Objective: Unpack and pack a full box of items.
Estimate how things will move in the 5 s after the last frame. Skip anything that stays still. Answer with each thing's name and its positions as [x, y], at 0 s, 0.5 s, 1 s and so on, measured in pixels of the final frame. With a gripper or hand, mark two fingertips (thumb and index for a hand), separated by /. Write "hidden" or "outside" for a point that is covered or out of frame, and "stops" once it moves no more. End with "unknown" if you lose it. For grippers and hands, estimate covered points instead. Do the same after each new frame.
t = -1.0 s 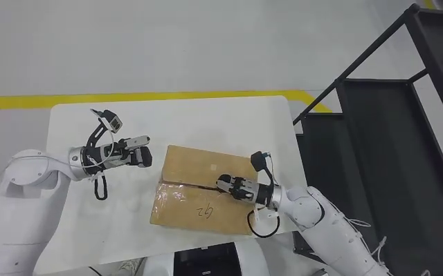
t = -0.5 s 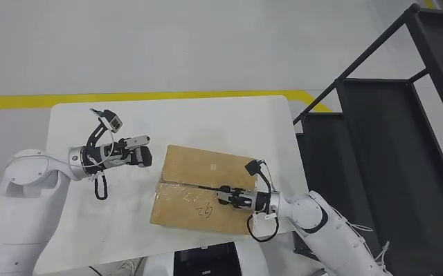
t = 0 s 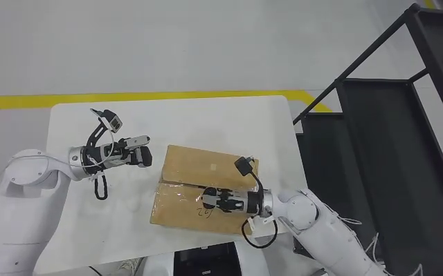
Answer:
robot's left gripper: [155, 155]/[147, 138] [155, 155]/[147, 138] [155, 155]/[147, 138] [155, 155]/[147, 138] [155, 155]/[147, 138] [155, 155]/[147, 138] [149, 160]/[136, 141] [161, 171]/[162, 150] [154, 172]/[151, 153] [151, 187]/[152, 166] [162, 185]/[164, 164]
robot's right gripper: [201, 198]/[201, 198] [190, 196]/[190, 196] [172, 199]/[172, 199] [163, 199]/[163, 199] [151, 190]/[151, 190] [153, 182]/[153, 182] [185, 180]/[185, 179] [268, 166]/[268, 166] [274, 173]/[273, 172] [267, 178]/[267, 178] [269, 177]/[269, 177]

